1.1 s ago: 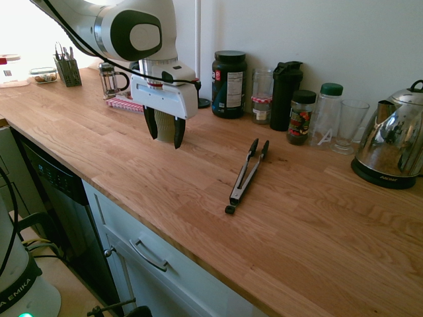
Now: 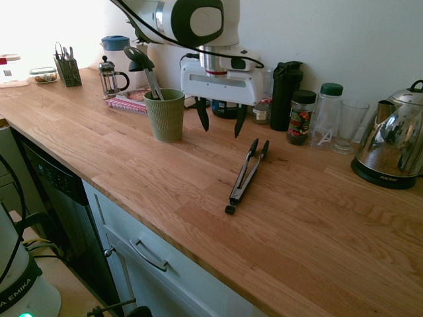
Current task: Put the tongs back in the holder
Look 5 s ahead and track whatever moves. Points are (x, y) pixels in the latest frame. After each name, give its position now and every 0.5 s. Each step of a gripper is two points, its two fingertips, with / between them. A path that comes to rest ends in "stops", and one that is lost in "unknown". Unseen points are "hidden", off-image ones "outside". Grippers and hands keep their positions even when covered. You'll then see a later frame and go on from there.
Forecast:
metal tongs with black tips: (247, 174) (247, 174) (247, 174) (246, 173) (241, 172) (236, 166) (235, 143) (223, 94) (195, 42) (184, 30) (182, 53)
gripper: (238, 135)/(211, 129) (255, 150)/(227, 144) (253, 156)/(227, 150) (249, 159)/(227, 154) (244, 159)/(234, 157) (239, 160)/(238, 159) (239, 141)/(239, 141) (228, 78)/(228, 78) (198, 27)/(198, 27) (189, 18)/(189, 18) (183, 39)/(183, 39)

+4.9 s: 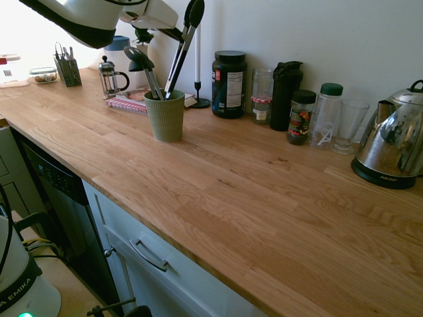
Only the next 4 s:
metal tongs with black tips: (181, 53) (185, 55) (182, 59) (178, 67) (175, 77) (174, 82) (173, 82) (170, 83) (169, 83)
gripper: (184, 38)/(184, 38) (186, 43)/(186, 43) (181, 46)/(181, 46) (177, 52)/(177, 52) (174, 70)/(174, 70) (174, 74)/(173, 74) (173, 61)/(168, 59) (165, 78)/(151, 71) (166, 45)/(147, 37)

